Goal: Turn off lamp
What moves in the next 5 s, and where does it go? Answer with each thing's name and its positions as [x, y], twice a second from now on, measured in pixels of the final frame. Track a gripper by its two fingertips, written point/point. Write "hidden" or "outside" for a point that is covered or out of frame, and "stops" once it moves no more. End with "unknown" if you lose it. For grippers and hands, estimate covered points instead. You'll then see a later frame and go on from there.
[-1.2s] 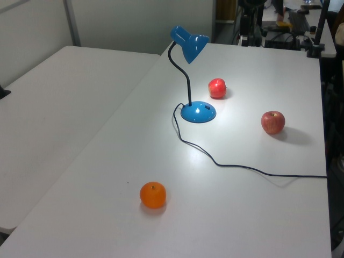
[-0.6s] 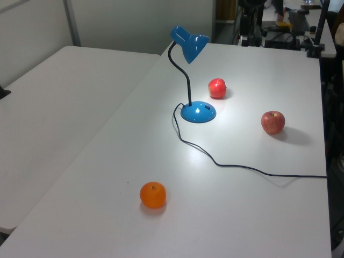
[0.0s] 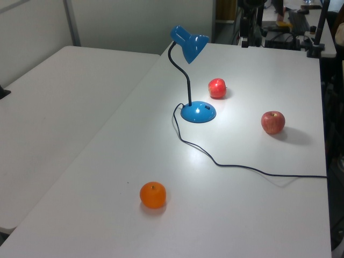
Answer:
robot gripper: [245, 47]/[245, 36] [246, 46]/[244, 36] [245, 49]/[242, 39] [236, 70]/[235, 61] [233, 91]/[232, 84] [225, 103]/[224, 99] [214, 105]/[215, 104] [210, 108]/[210, 106] [209, 109]/[210, 108] [215, 112]/[215, 110] [224, 105]/[224, 101]

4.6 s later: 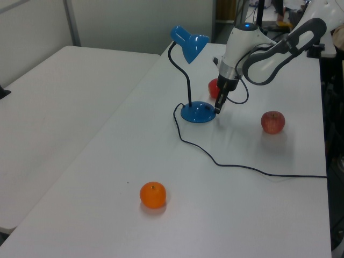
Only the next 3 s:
robot gripper: [217, 113]/[217, 111] [227, 103]/[226, 97] [236, 77]/[234, 70] [240, 57]/[237, 48] [237, 54]/[236, 44] stops

